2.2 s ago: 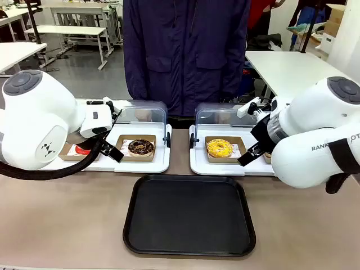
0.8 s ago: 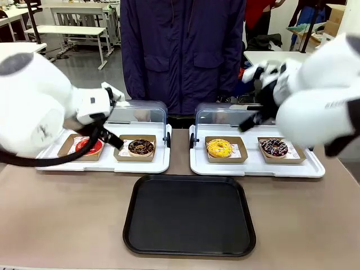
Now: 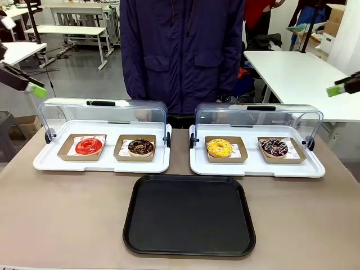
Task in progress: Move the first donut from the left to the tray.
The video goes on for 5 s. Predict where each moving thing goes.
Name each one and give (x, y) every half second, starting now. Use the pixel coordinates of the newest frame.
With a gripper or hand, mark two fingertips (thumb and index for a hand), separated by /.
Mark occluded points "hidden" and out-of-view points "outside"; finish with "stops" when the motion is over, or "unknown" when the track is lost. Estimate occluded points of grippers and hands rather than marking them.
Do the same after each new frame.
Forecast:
robot's left gripper: (46, 96)/(45, 89) (18, 94)/(20, 87) (19, 97)/(21, 91) stops
robot's right gripper: (336, 86)/(327, 92) (345, 95)/(339, 100) (341, 95)/(336, 100) stops

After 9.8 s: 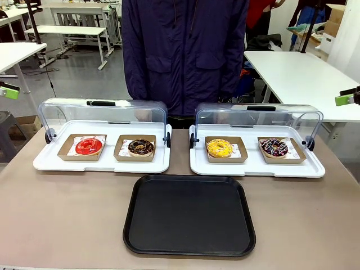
hand on the left: (150, 120)/(146, 124) (151, 120)/(146, 124) (146, 118)/(142, 123) (122, 108)/(118, 117) (79, 91)/(75, 104) (71, 90)/(67, 102) stops
hand on the right: (217, 121)/(220, 126) (217, 121)/(221, 126) (217, 121)/(221, 126) (217, 121)/(221, 126) (215, 121)/(219, 126) (208, 119)/(212, 125) (203, 117)/(207, 123) (209, 119)/(213, 125) (214, 121)/(218, 126) (217, 121)/(220, 126) (217, 121)/(221, 126)
robot's left gripper: (17, 97)/(19, 91) (17, 97)/(19, 91) (17, 97)/(19, 91) (17, 97)/(19, 91) (17, 97)/(19, 91) (17, 97)/(19, 91) (17, 97)/(19, 91) (31, 109)/(35, 97) (33, 140)/(48, 121) (41, 153)/(56, 133) (51, 153)/(63, 134)

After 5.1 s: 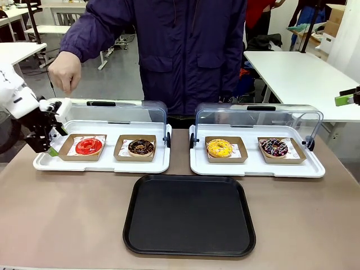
red donut in paper box: (83, 147) (83, 147) (83, 147) (83, 147) (83, 147) (84, 145) (84, 139) (91, 132) (108, 136) (127, 146) (148, 156)
hand on the left: (73, 90)/(67, 103) (73, 90)/(67, 103) (73, 90)/(67, 103) (73, 90)/(67, 103) (73, 90)/(68, 103) (93, 93)/(88, 104) (132, 106)/(127, 112) (147, 118)/(142, 123) (147, 119)/(143, 124) (149, 119)/(144, 124) (151, 119)/(146, 123)
robot's left gripper: (54, 154)/(65, 135) (60, 162)/(70, 143) (63, 164)/(72, 145) (66, 160)/(69, 155) (66, 158)/(67, 156) (67, 157)/(67, 157) (67, 157)/(67, 156) (70, 137)/(70, 136) (87, 148)/(88, 147) (112, 160)/(112, 159) (111, 160)/(111, 159)

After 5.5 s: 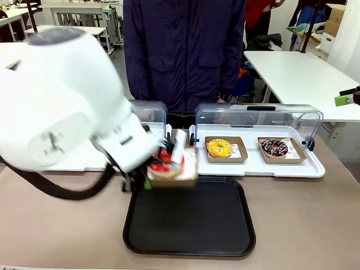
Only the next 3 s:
red donut in paper box: (168, 167) (191, 196) (189, 201) (188, 205) (188, 208) stops
robot's left gripper: (146, 183)/(146, 182) (176, 220)/(176, 219) (171, 220)/(171, 220) (169, 228)/(169, 228) (168, 244)/(171, 218) (168, 238)/(170, 205) (157, 230)/(160, 195)

